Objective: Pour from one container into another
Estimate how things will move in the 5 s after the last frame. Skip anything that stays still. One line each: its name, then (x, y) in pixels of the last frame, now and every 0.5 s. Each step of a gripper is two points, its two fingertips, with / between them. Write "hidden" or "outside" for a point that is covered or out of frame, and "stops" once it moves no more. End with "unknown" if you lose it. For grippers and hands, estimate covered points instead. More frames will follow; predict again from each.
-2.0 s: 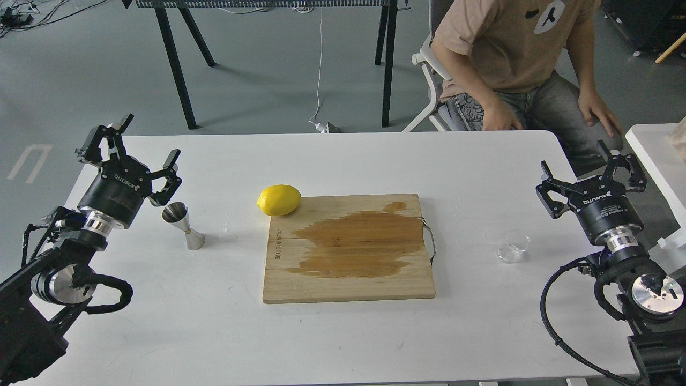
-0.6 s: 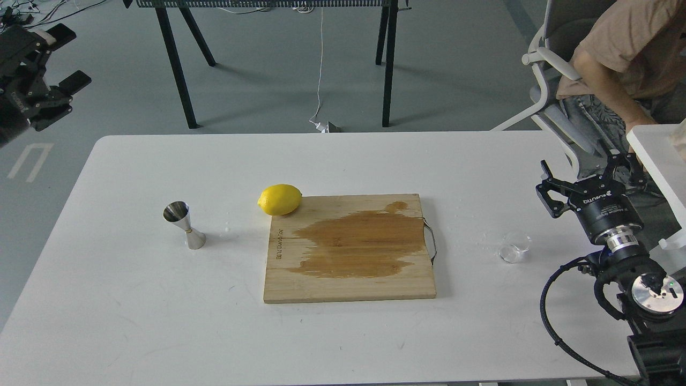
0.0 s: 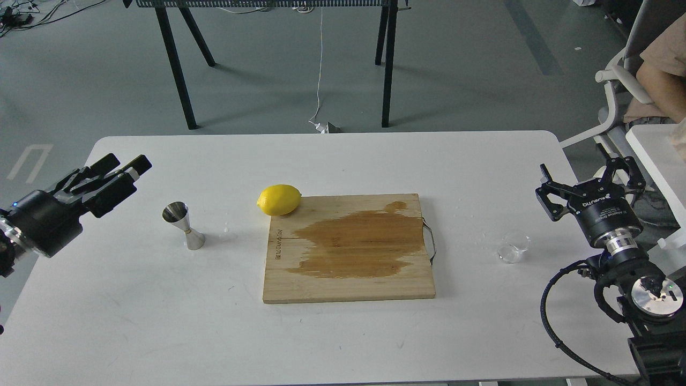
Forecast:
steel jigger: (184, 225) (184, 225) (184, 225) (184, 225) (184, 225) (184, 225) (184, 225) (179, 219) (211, 153) (328, 130) (363, 191)
robot's left gripper: (146, 167)/(116, 163) (171, 241)/(139, 234) (176, 252)/(143, 247) (199, 250)/(167, 247) (206, 233)/(174, 231) (211, 224)/(183, 224) (204, 224)/(187, 224) (193, 220)/(192, 220) (206, 141)/(205, 141) (357, 131)/(356, 130) (379, 194)/(378, 193)
robot's right gripper: (598, 146)/(547, 164) (597, 146)/(545, 165) (598, 147)/(547, 165) (600, 150)/(549, 168) (605, 153)/(553, 171) (604, 154)/(553, 171) (604, 156)/(553, 174) (603, 157)/(551, 175) (604, 158)/(553, 176) (617, 154)/(564, 171) (623, 155)/(569, 173)

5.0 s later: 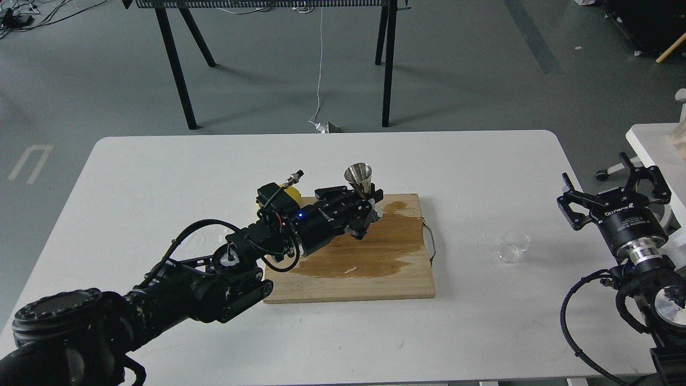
steel jigger: (363, 191) (352, 206) (348, 215) (351, 223) (353, 227) stops
robot's left gripper: (381, 194)/(379, 193) (369, 209)/(365, 206) (369, 221)/(359, 213) (370, 222)/(357, 213) (372, 230)/(351, 216) (372, 240)/(345, 221) (370, 247)/(343, 228) (369, 250)/(342, 232) (361, 252)/(334, 234) (340, 250)/(314, 232) (285, 200)/(261, 197)

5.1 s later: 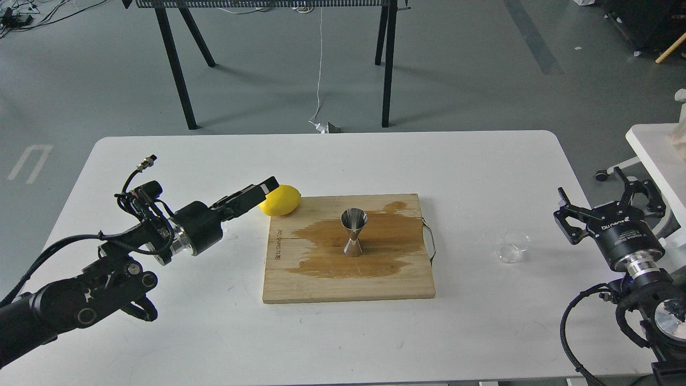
robot's left gripper: (278, 187)/(257, 190) (245, 142)/(252, 176) (226, 132)/(240, 167) (228, 136)/(241, 171) (225, 139)/(238, 174) (226, 139)/(239, 174) (227, 140)/(240, 175) (224, 141)/(236, 176) stops
robot's right gripper: (618, 167)/(566, 185) (617, 210)/(564, 223) (586, 227)/(537, 241) (567, 230)/(522, 241) (557, 237)/(513, 247) (542, 237)/(501, 246) (542, 243)/(501, 251) (541, 242)/(503, 249) (531, 241)/(497, 246) (524, 242)/(495, 247) (519, 240)/(496, 244)

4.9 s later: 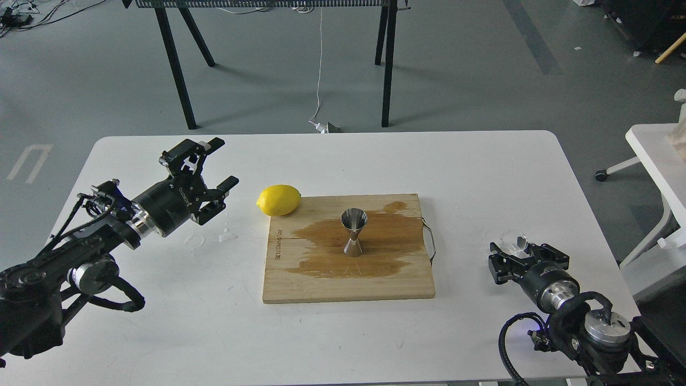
small clear glass cup: (513, 247) (513, 243) (510, 235) (474, 208) (429, 189) (394, 182) (371, 192) (358, 198) stops
robot's right gripper: (520, 240)/(496, 244) (519, 238)/(499, 242) (515, 228)/(495, 233) (497, 172)/(477, 184) (419, 144)/(407, 164) (388, 160)/(383, 180) (368, 167)/(367, 187) (355, 176)/(356, 195) (348, 176)/(352, 193) stops

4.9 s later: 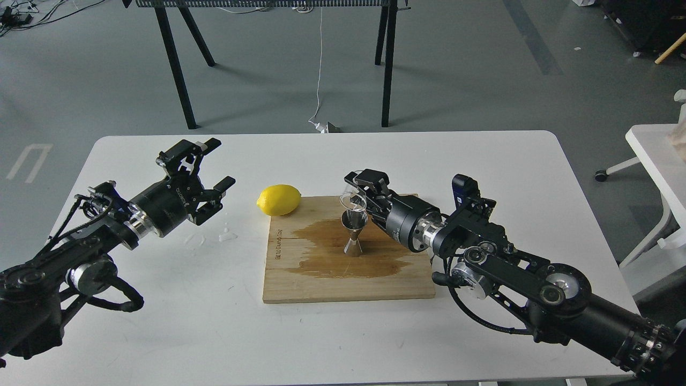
small clear glass cup: (354, 197) (353, 195) (354, 194) (351, 191) (351, 189) (363, 174) (446, 172) (509, 201) (516, 231) (513, 241) (512, 243)
robot's right gripper: (349, 176)/(355, 192) (344, 179)/(351, 194) (347, 177)/(355, 191) (342, 179)/(352, 192) (341, 180)/(353, 191) (351, 152)/(358, 169) (443, 140)/(427, 157) (518, 198)/(499, 202) (524, 231)/(502, 233) (524, 232)/(496, 236) (532, 233)/(492, 238)

